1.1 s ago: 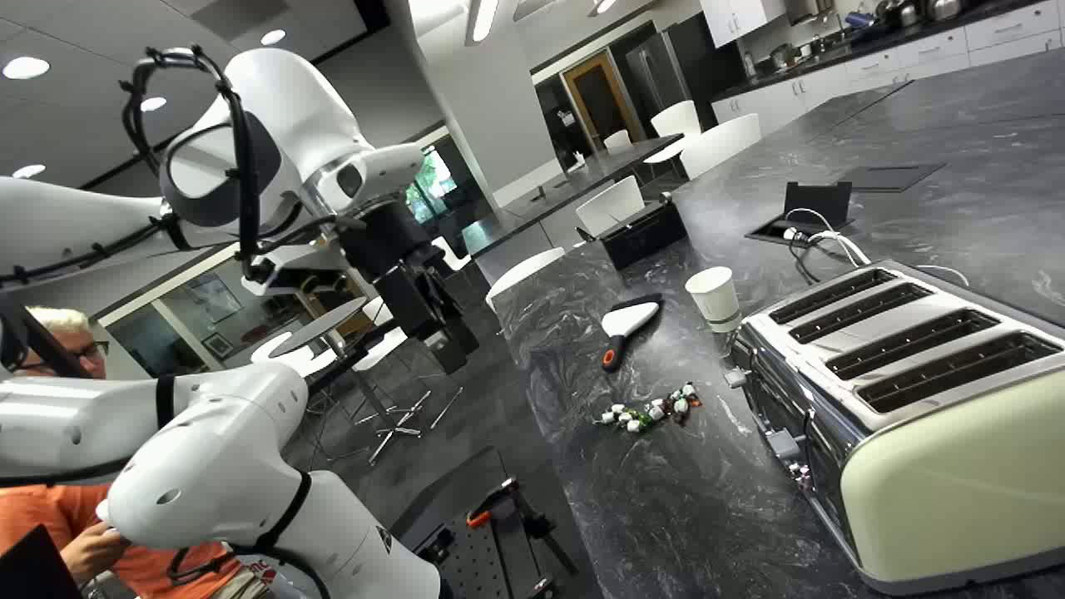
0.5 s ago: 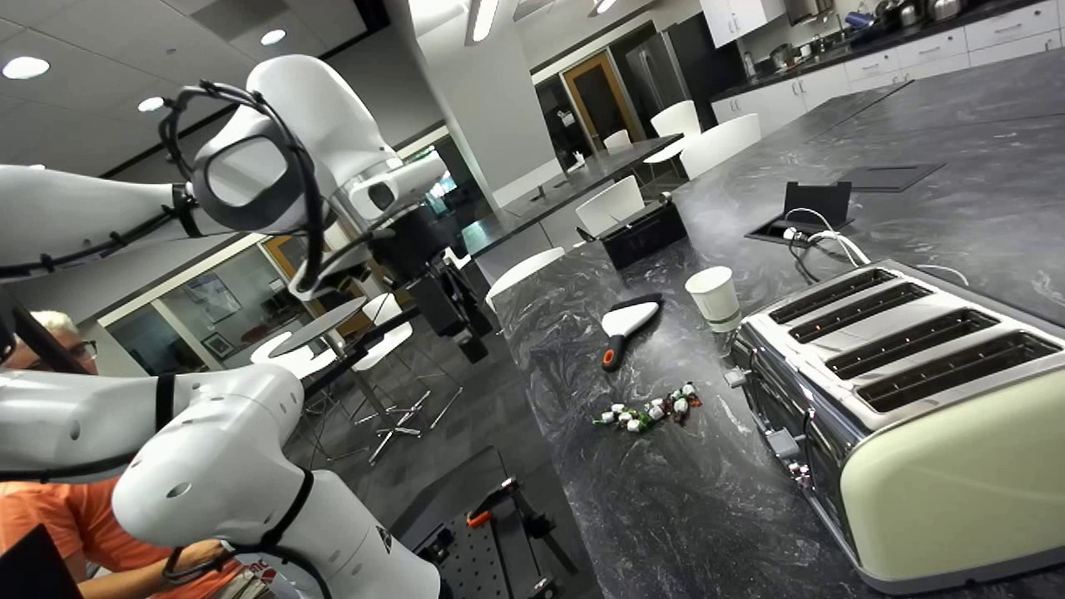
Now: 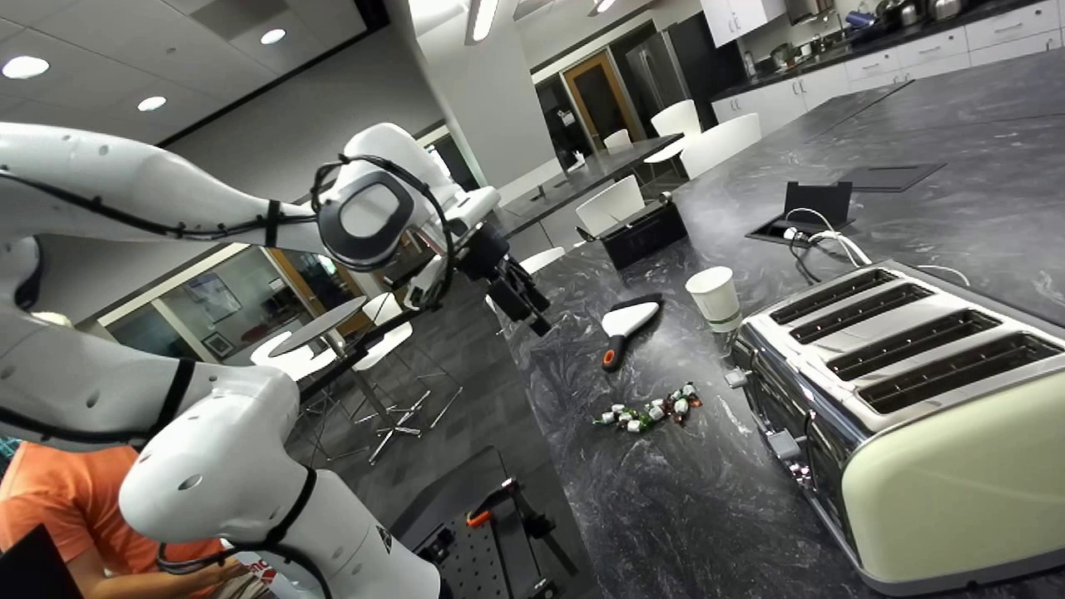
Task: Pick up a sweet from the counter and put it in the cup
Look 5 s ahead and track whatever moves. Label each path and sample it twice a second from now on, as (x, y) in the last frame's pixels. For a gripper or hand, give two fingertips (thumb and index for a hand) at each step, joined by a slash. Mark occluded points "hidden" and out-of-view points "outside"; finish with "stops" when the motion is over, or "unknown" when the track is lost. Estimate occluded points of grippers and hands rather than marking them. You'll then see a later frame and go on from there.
small wrapped sweet: (674, 404) (674, 404) (674, 404) (674, 404) (674, 404) (674, 404) (674, 404) (676, 406) (673, 398) (648, 350) (644, 297)
human hand: (235, 557)/(246, 567) (235, 559)/(249, 570) (226, 562)/(243, 569) outside outside outside outside outside (206, 544)/(221, 554) (212, 536)/(227, 546) outside
gripper: (548, 329)/(546, 308) (569, 351)/(568, 327) (577, 358)/(577, 334) (611, 378)/(608, 354) (647, 396)/(639, 368) (659, 406)/(652, 376) (669, 415)/(668, 383) (675, 412)/(675, 394) (677, 403)/(677, 397) (659, 343)/(658, 338) (636, 307)/(635, 304)

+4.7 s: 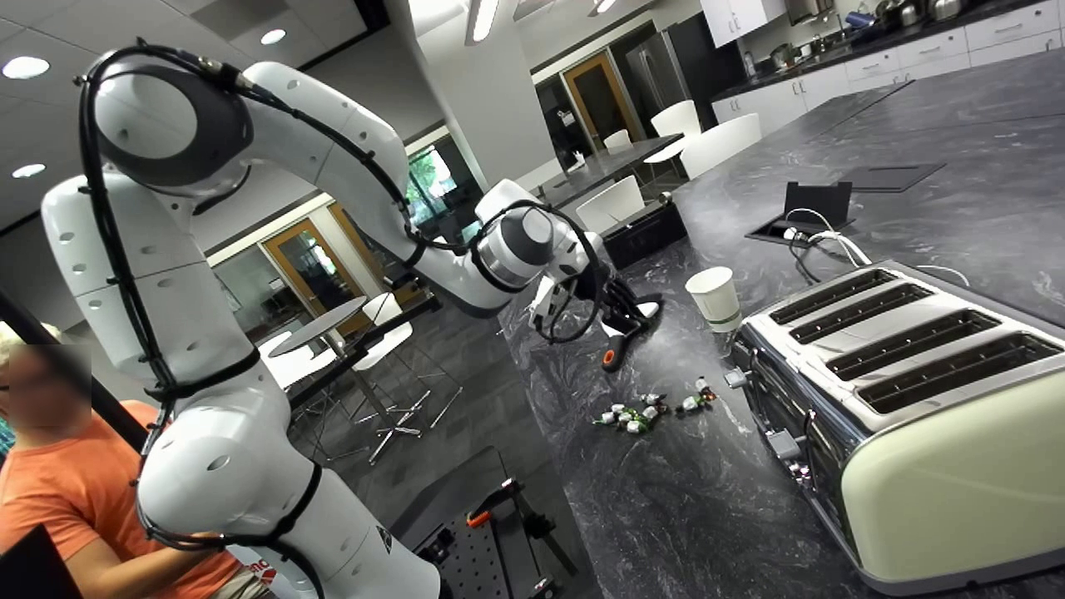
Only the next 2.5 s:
small wrapped sweet: (637, 329) (647, 281) (669, 255) (695, 262) (713, 270) hidden
gripper: (646, 329)/(646, 324) (645, 286)/(644, 283) (674, 256)/(672, 254) (700, 266)/(697, 265) (717, 271)/(707, 268) (706, 254)/(688, 249)

